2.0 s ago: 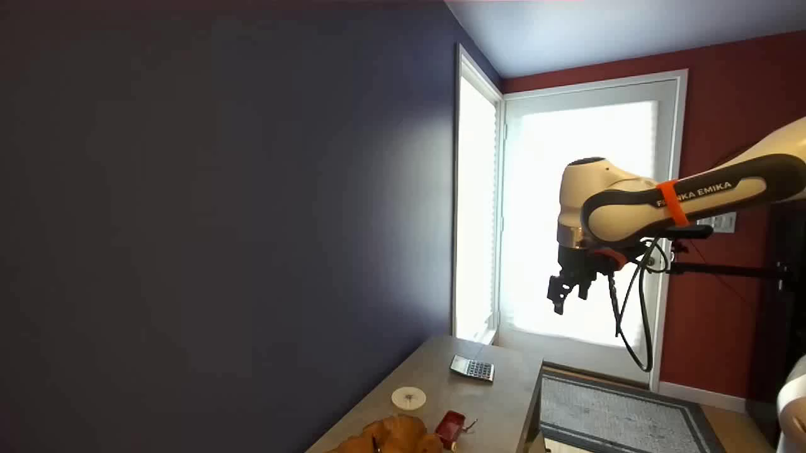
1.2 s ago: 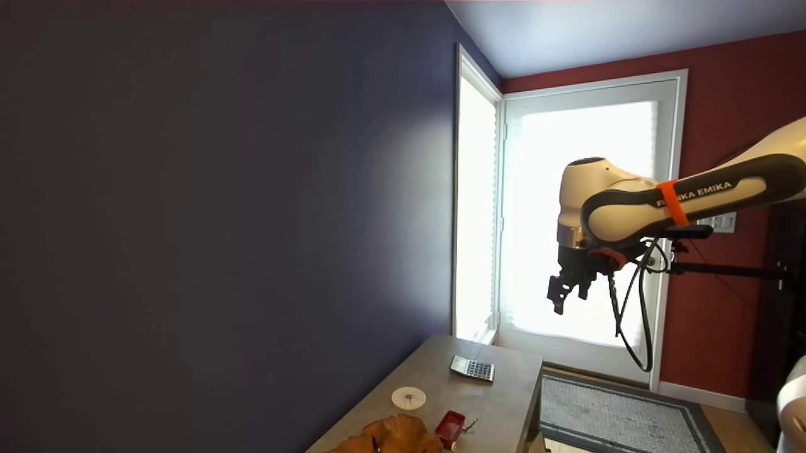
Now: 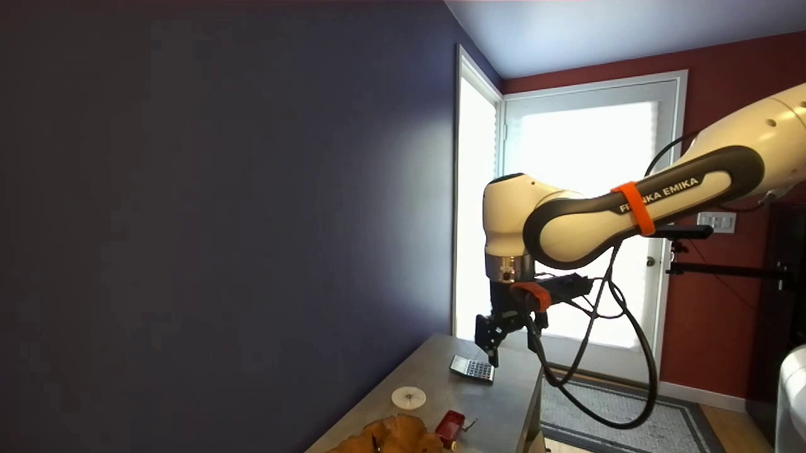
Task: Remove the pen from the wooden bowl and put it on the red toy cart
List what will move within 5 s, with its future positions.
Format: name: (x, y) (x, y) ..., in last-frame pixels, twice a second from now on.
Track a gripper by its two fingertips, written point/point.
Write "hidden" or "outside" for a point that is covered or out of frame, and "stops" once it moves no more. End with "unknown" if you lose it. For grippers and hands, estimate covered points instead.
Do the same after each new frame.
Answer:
gripper: (530, 349)/(494, 362) (476, 389)/(434, 390) (446, 416)/(406, 416) (445, 412)/(404, 412) (437, 436)/(396, 437) (418, 451)/(379, 449) (402, 449)/(365, 445) outside/(365, 451) (377, 452)/(368, 451) (373, 443)/(368, 443) (390, 404)/(385, 404)

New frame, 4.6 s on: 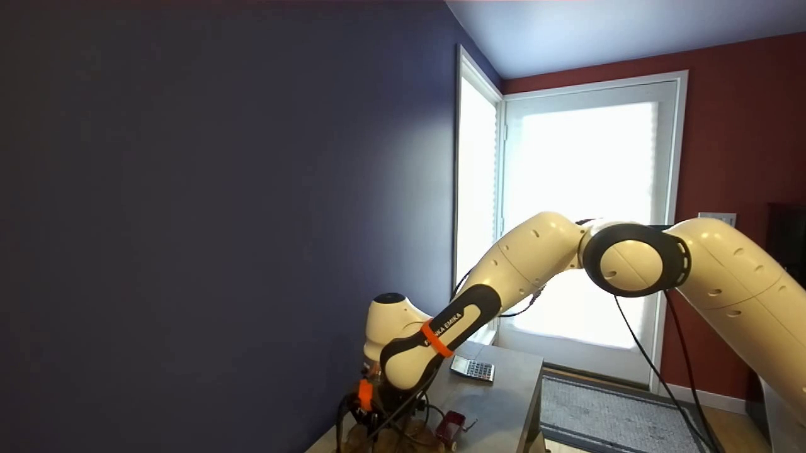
dark pen: hidden hidden hidden (453, 408) (461, 422) stops
gripper: (375, 436)/(370, 436) (396, 399)/(391, 398) (431, 384)/(427, 383) (458, 398)/(454, 398) (467, 413)/(462, 412) (467, 414)/(462, 413) (467, 411)/(463, 410) (467, 411)/(463, 410) (467, 412)/(463, 410) (468, 413)/(464, 411) (473, 414)/(457, 407)

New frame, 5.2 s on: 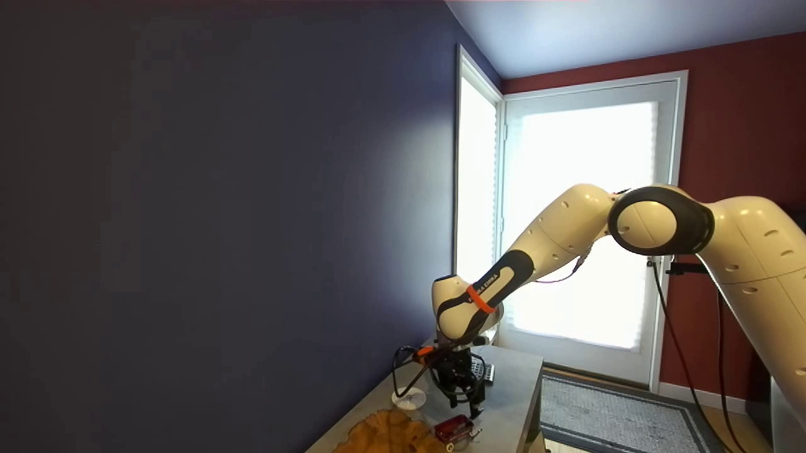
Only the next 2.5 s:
gripper: (474, 414)/(455, 406) (469, 391)/(438, 383) (472, 366)/(436, 365) (479, 352)/(443, 359) stops

